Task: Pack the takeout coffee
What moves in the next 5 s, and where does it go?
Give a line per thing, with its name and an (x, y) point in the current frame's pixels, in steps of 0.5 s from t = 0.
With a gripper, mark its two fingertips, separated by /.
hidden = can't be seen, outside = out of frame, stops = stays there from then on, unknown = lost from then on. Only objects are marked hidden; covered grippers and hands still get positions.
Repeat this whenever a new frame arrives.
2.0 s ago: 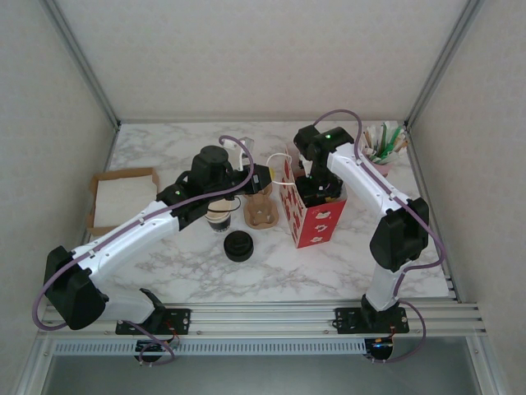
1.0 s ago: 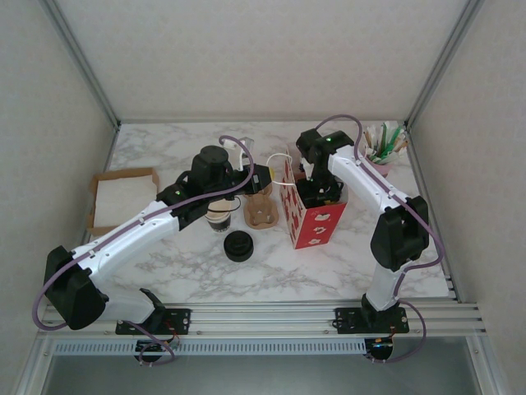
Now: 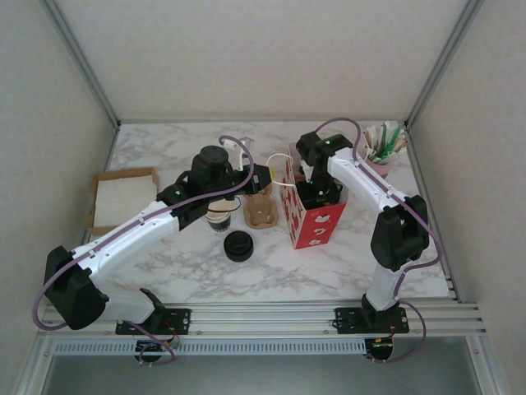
robot's left gripper: (272, 172)/(272, 172) (272, 172)/(272, 172) (272, 172)/(272, 172) (272, 172)/(272, 172) (272, 172)/(272, 172) (272, 172)/(272, 172) (272, 172)/(272, 172) (272, 172)/(272, 172) (269, 173)/(276, 172) (265, 173)/(280, 170) (258, 166)/(278, 163)
robot's right gripper: (303, 209)/(322, 206) (302, 209)/(324, 206) (302, 208)/(325, 204) (302, 207)/(327, 203) (302, 207)/(328, 203) (302, 206)/(329, 202) (303, 201)/(331, 198) (304, 199)/(332, 195) (306, 194)/(335, 190) (310, 187)/(340, 184) (316, 179)/(347, 177)

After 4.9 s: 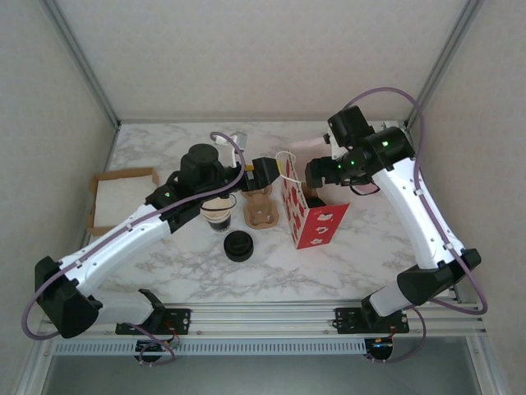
robot's left gripper: (260, 168)/(280, 164) (250, 160)/(268, 158) (233, 161)/(251, 159) (222, 173)/(240, 169) (213, 187)/(232, 182) (209, 200)/(229, 195) (209, 205)/(232, 198) (206, 207)/(226, 201) (205, 196)/(226, 189) (223, 167)/(247, 162) (231, 143)/(255, 139)
robot's right gripper: (314, 180)/(345, 178) (323, 174)/(355, 173) (333, 180)/(365, 181) (338, 196)/(369, 197) (338, 215)/(370, 217) (337, 232)/(367, 234) (333, 231)/(362, 235) (330, 230)/(358, 236) (352, 213)/(384, 222) (372, 188)/(401, 196) (389, 158)/(408, 169)

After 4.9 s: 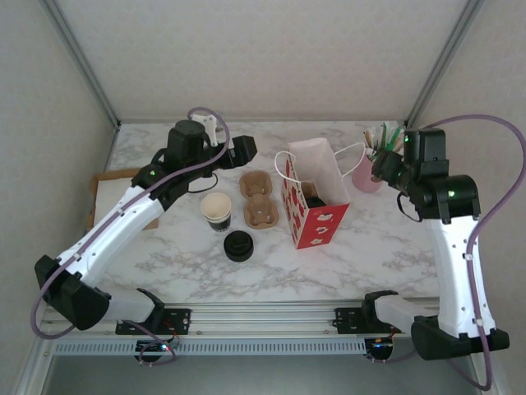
robot's left gripper: (229, 147)/(253, 142) (235, 134)/(259, 129) (234, 130)/(255, 124) (233, 140)/(254, 133) (233, 140)/(254, 134) (232, 141)/(252, 134) (232, 140)/(252, 134) (232, 140)/(252, 134) (231, 139)/(251, 132) (225, 136)/(245, 129) (211, 135)/(230, 129)
robot's right gripper: (384, 163)/(405, 173) (392, 153)/(407, 165) (391, 157)/(398, 162) (390, 150)/(394, 154) (392, 145)/(397, 149) (390, 141)/(396, 145) (390, 142)/(394, 145) (390, 144)/(391, 145) (394, 140)/(394, 140) (407, 127)/(407, 127) (424, 122)/(424, 122)

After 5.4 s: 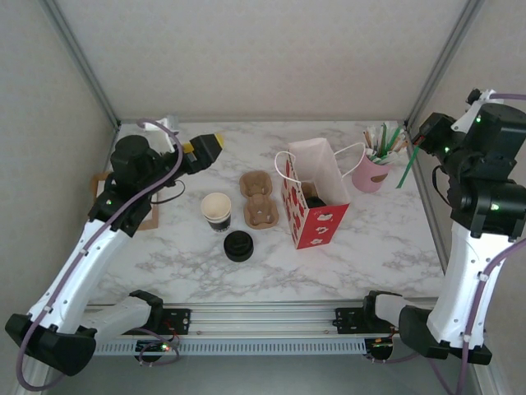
green wrapped straw: (408, 167) (381, 151) (356, 142) (334, 140) (318, 161) (305, 179) hidden hidden hidden hidden hidden
robot's left gripper: (200, 144)/(220, 137) (192, 154)/(212, 147) (190, 160)/(210, 153) (192, 163)/(212, 155) (190, 165)/(212, 156) (191, 171)/(213, 161) (185, 174)/(209, 163) (174, 172)/(199, 159) (157, 180)/(182, 164) (157, 194)/(183, 177) (122, 199)/(141, 179)
robot's right gripper: (432, 120)/(432, 120) (404, 111)/(404, 111) (385, 99)/(385, 99) (346, 101)/(346, 101) (310, 133)/(310, 133) (303, 156)/(306, 158) (306, 156)/(319, 162) (312, 161)/(337, 171) (336, 204)/(362, 207) (322, 228)/(346, 230) (316, 231)/(339, 231)

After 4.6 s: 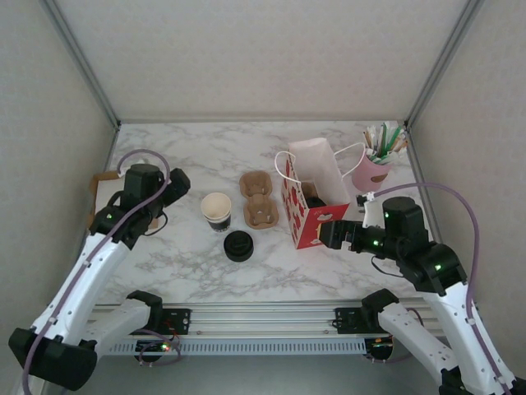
cardboard napkin tray: (123, 201) (123, 201) (124, 201) (135, 206) (151, 212) (155, 212) (155, 211) (156, 209) stops
white paper napkin: (125, 201) (125, 201) (126, 202) (137, 207) (152, 212) (155, 212) (156, 211) (157, 209) (158, 207) (159, 205) (159, 202)
robot's left gripper: (153, 195)/(179, 177) (121, 200)/(136, 183) (144, 208)/(151, 201) (164, 211)/(172, 203) (184, 215)/(195, 206) (148, 206)/(161, 193) (148, 213)/(159, 203) (153, 214)/(162, 206) (155, 210)/(160, 206) (154, 201)/(156, 199) (152, 191)/(153, 190)
robot's right gripper: (319, 228)/(343, 230) (315, 232)/(339, 231) (314, 232)/(337, 232) (314, 232)/(338, 232) (314, 233)/(338, 233) (307, 238)/(330, 235) (294, 248)/(318, 238) (288, 250)/(313, 239) stops

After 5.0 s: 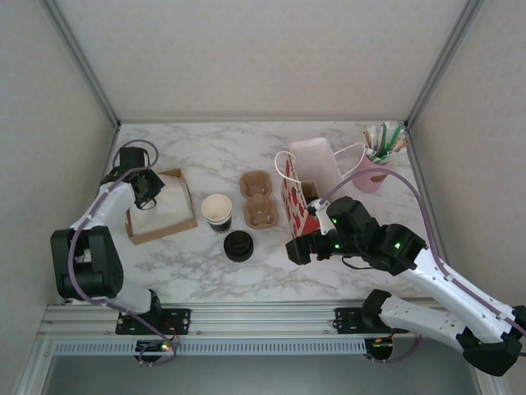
white paper napkin: (159, 202) (157, 193) (168, 146) (210, 114) (255, 130) (301, 147) (313, 155) (313, 147) (315, 163) (321, 165) (325, 168)
robot's left gripper: (152, 190)/(152, 190) (149, 174)/(149, 174) (164, 143)/(165, 143) (195, 110)/(195, 110) (258, 113)/(259, 113) (294, 138)/(294, 138) (309, 146)/(309, 146) (324, 150)/(324, 150) (323, 140)/(327, 140) (285, 122)/(307, 119) (259, 152)/(281, 148)
robot's right gripper: (289, 247)/(314, 236) (289, 242)/(315, 232) (292, 226)/(315, 214) (289, 204)/(313, 185) (303, 193)/(330, 168) (307, 175)/(337, 149) (312, 159)/(343, 138) (304, 162)/(324, 145) (313, 158)/(313, 158) (321, 160)/(321, 160) (322, 162)/(322, 162)

